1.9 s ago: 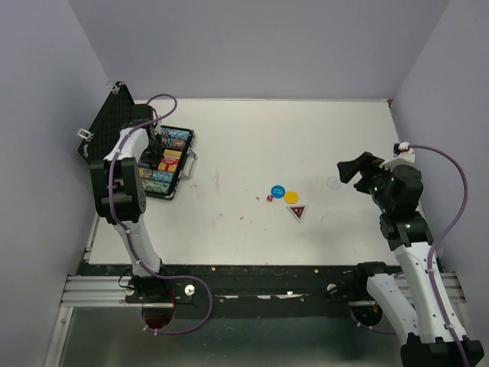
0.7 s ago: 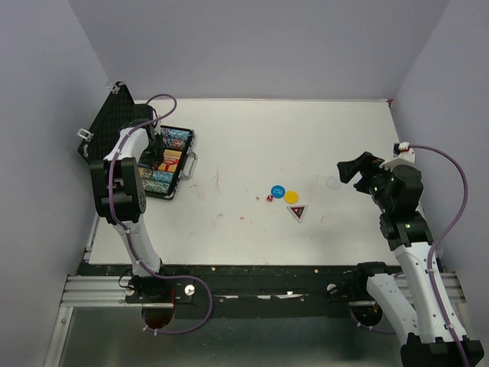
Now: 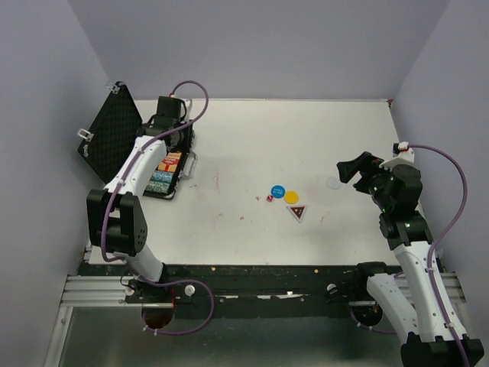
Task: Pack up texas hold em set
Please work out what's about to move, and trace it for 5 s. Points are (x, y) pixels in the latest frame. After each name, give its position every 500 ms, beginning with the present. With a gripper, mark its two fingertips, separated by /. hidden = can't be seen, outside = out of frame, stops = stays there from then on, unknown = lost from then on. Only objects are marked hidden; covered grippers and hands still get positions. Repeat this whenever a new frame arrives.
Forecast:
small red die: (270, 198) (270, 198) hidden hidden hidden hidden hidden hidden hidden (160, 143) (160, 144)
robot's left gripper: (177, 147)/(187, 148) (235, 169)/(244, 172) (263, 199)/(271, 202) (265, 196)/(273, 199) (265, 198)/(273, 201) (268, 198)/(272, 200) (270, 196)/(272, 197) (235, 159)/(236, 160) (184, 130)/(185, 130) (160, 141)/(162, 141) (160, 142)/(162, 142)

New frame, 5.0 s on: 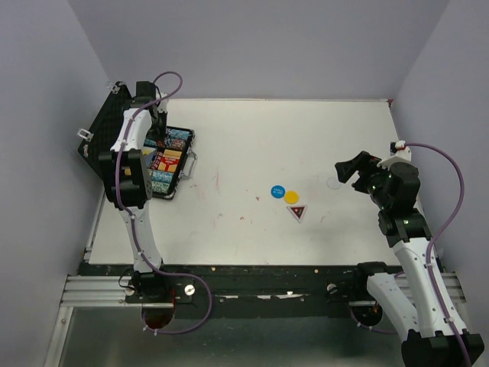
robot's left gripper: (161, 141)/(162, 141) (161, 146)/(163, 146) (160, 147)/(164, 147) (158, 146)/(166, 146) (164, 135)/(173, 135) (185, 153)/(195, 155) (193, 176)/(203, 178) (194, 176)/(203, 177) (194, 176)/(204, 178) (195, 176)/(204, 178) (203, 179)/(212, 180)
robot's right gripper: (338, 164)/(359, 171) (338, 164)/(359, 171) (338, 164)/(359, 171) (337, 164)/(359, 171) (337, 166)/(358, 174) (337, 174)/(358, 181) (330, 185)/(350, 190) (327, 182)/(346, 185) (327, 182)/(344, 185) (327, 182)/(340, 184) (321, 185)/(333, 186)

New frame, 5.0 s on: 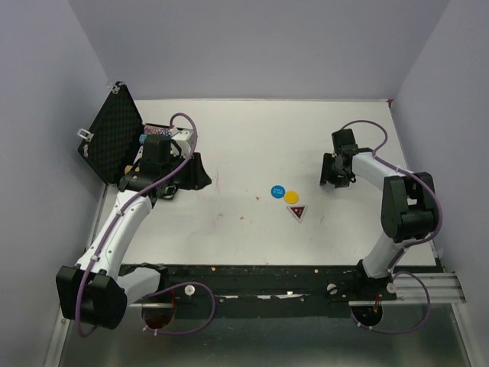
clear round dealer button: (328, 186) (287, 195) (248, 206) hidden hidden (237, 196) (207, 169) (180, 150) (173, 150) stops
robot's left gripper: (203, 179)/(212, 180) (220, 189)/(227, 188) (232, 195)/(237, 193) (239, 202)/(243, 199) (244, 204)/(245, 203) (245, 203)/(245, 203) (200, 165)/(200, 165) (175, 144)/(175, 144) (173, 149)/(173, 149) (173, 150)/(173, 150) (169, 154)/(178, 149)
robot's right gripper: (321, 184)/(334, 186) (283, 192)/(295, 190) (248, 209)/(257, 201) (242, 210)/(250, 201) (241, 210)/(250, 201) (238, 211)/(253, 195) (243, 199)/(263, 185) (251, 200)/(272, 188) stops

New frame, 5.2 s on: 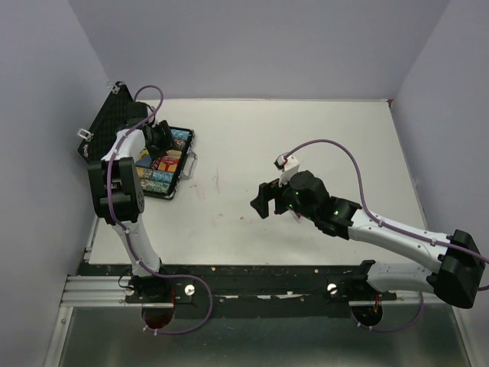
yellow round blind button: hidden hidden (291, 197) (291, 197) (291, 197) (291, 197) (291, 197) (291, 197) hidden (249, 201) (248, 200)
robot's left gripper: (166, 155)/(179, 149) (169, 153)/(183, 147) (175, 135)/(192, 132) (188, 168)/(204, 168) (190, 168)/(207, 168) (191, 168)/(207, 168) (191, 168)/(207, 168) (204, 173)/(220, 175) (228, 186)/(239, 185) (241, 193)/(249, 192) (250, 199)/(252, 198)
robot's right gripper: (251, 202)/(272, 191) (255, 201)/(277, 192) (281, 189)/(304, 188) (287, 198)/(308, 195) (283, 201)/(301, 197) (282, 200)/(299, 196) (285, 199)/(297, 196) (282, 196)/(294, 192) (259, 202)/(269, 195) (248, 205)/(258, 195) (247, 205)/(256, 195)

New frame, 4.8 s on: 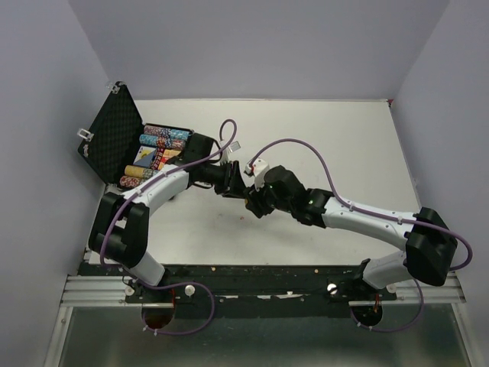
yellow round blind button: (248, 200) (248, 200) (232, 185) (193, 162) (177, 159) (169, 161) stops
robot's left gripper: (247, 198)/(252, 197) (251, 199)/(251, 199) (248, 196)/(248, 196) (192, 160)/(192, 160) (164, 154)/(164, 154) (165, 160)/(165, 160) (168, 163)/(168, 163) (168, 165)/(172, 163) (163, 169)/(174, 165) (159, 159)/(173, 156) (183, 157)/(199, 158)
robot's right gripper: (247, 205)/(256, 196) (248, 204)/(257, 194) (247, 206)/(265, 190) (253, 204)/(274, 191) (252, 203)/(273, 191) (251, 204)/(271, 192) (250, 205)/(270, 193) (249, 207)/(269, 194) (249, 207)/(269, 195) (255, 202)/(278, 192) (274, 195)/(297, 191)

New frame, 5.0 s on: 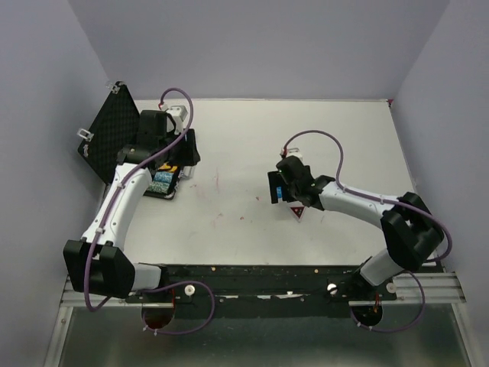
blue round blind button: (277, 191) (277, 191) (277, 191) (277, 191) (278, 192) hidden (251, 197) (250, 199) hidden hidden (206, 162)
robot's left gripper: (182, 157)/(198, 157) (194, 167)/(210, 169) (194, 167)/(209, 169) (195, 167)/(210, 169) (196, 167)/(211, 169) (216, 174)/(228, 175) (234, 184)/(243, 183) (247, 197)/(253, 195) (253, 198)/(253, 198) (254, 197)/(254, 197) (223, 173)/(223, 173)
robot's right gripper: (274, 195)/(297, 191) (268, 191)/(289, 186) (271, 194)/(289, 190) (271, 193)/(286, 190) (273, 193)/(285, 190) (272, 198)/(284, 195) (254, 205)/(264, 197) (250, 203)/(259, 195) (250, 203)/(260, 194) (248, 204)/(264, 191) (254, 204)/(273, 188)

